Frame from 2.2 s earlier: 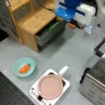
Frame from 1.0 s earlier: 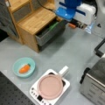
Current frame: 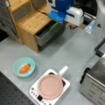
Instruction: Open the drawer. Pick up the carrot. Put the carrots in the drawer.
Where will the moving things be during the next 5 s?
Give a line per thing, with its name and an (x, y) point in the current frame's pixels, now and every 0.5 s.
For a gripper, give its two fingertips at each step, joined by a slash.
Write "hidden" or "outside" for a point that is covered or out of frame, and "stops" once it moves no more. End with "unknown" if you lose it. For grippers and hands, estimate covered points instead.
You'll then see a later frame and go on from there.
gray fabric drawer: (51, 31) (51, 31) (51, 31) (51, 31) (51, 31) (51, 31) (51, 31) (52, 32) (54, 33) (55, 33) (57, 33)
green toy cucumber: (54, 26) (54, 26) (54, 26) (54, 26) (54, 26) hidden hidden hidden hidden hidden (62, 31)
gripper: (59, 22)/(71, 28) (56, 24)/(67, 29) (53, 23)/(64, 28) (52, 26)/(63, 31) (52, 26)/(63, 31) (53, 27)/(63, 32) (54, 30)/(65, 35) (56, 32)/(67, 37) (60, 35)/(71, 41) (62, 36)/(73, 42) (64, 33)/(75, 39)

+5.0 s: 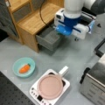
gripper: (64, 33)/(75, 39) (65, 33)/(76, 39) (65, 34)/(77, 40) (66, 35)/(78, 42) (65, 37)/(77, 44) (64, 38)/(76, 44) (63, 38)/(74, 44) (61, 37)/(72, 44) (57, 38)/(69, 45) (52, 39)/(63, 46) (40, 42)/(51, 50)

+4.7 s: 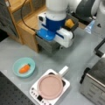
gripper: (48, 40)/(59, 48) (35, 44)/(45, 52) (30, 47)/(40, 55) (24, 50)/(33, 58) (22, 53)/(32, 60) (22, 55)/(31, 63) (22, 56)/(31, 64) (21, 56)/(30, 64) (20, 59)/(29, 66) (20, 60)/(29, 67) (20, 60)/(29, 68)

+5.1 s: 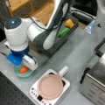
orange toy carrot: (25, 69) (25, 69) (25, 69) (24, 69) (24, 69) (24, 69) (24, 70) (25, 70) (25, 71) (25, 71) (24, 70)
gripper: (20, 61)/(29, 68) (20, 62)/(29, 69) (20, 63)/(29, 70) (19, 66)/(28, 73) (18, 66)/(28, 73) (18, 66)/(28, 74) (18, 66)/(28, 74) (19, 66)/(28, 74) (23, 72)/(27, 75) (23, 71)/(27, 74) (22, 71)/(26, 74)

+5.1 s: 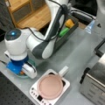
orange toy carrot: (24, 70) (24, 69) (24, 68) (24, 66) (25, 64) (26, 62) (28, 60) (31, 56) (34, 52) (38, 48) (42, 44)
gripper: (22, 71)/(26, 73) (22, 69)/(26, 72) (22, 68)/(26, 71) (22, 66)/(26, 69) (22, 64)/(26, 67) (24, 62)/(28, 65) (26, 60)/(30, 63) (28, 56)/(33, 59) (33, 51)/(37, 54) (39, 47)/(43, 49) (41, 44)/(46, 46)

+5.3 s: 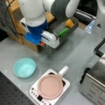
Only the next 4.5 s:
orange toy carrot: (44, 42) (46, 40) (48, 38) (49, 35) (53, 32) (53, 31) (51, 28) (49, 28) (48, 27) (48, 28)
gripper: (42, 42)/(46, 45) (43, 41)/(47, 44) (44, 39)/(48, 42) (46, 37)/(51, 39) (50, 34)/(55, 36) (50, 33)/(54, 35) (47, 30)/(52, 32) (45, 29)/(50, 30) (45, 31)/(51, 31) (45, 31)/(51, 31)

